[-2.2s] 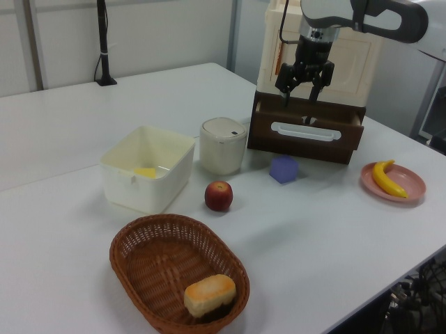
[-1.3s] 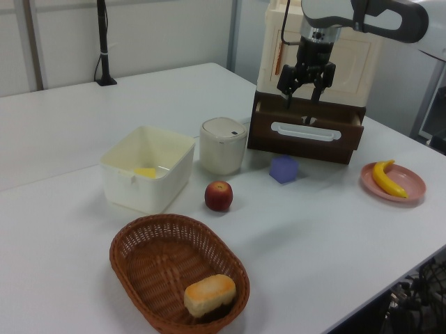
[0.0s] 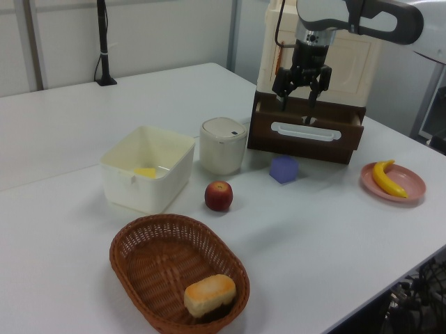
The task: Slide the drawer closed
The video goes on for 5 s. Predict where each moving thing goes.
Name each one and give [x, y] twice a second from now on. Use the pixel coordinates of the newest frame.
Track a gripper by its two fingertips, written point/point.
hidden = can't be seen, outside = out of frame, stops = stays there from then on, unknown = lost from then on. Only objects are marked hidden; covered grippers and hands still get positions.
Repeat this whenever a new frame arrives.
gripper: [310, 107]/[282, 110] [302, 114]/[288, 116] [294, 121]/[293, 121] [287, 143]/[287, 143] [293, 142]/[293, 142] [295, 140]/[295, 140] [296, 139]/[296, 139] [296, 134]/[296, 134] [295, 133]/[295, 133] [296, 135]/[295, 135] [299, 130]/[298, 130]

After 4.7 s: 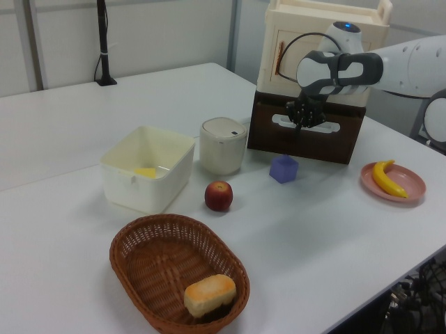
gripper: [297, 133]/[296, 133] [299, 128]/[299, 128] [298, 129]/[298, 129] [299, 128]/[298, 128] [302, 126]/[301, 126] [303, 124]/[303, 124] [298, 125]/[298, 125] [264, 142]/[264, 142] [273, 124]/[272, 124] [296, 109]/[276, 112] [302, 107]/[276, 114]

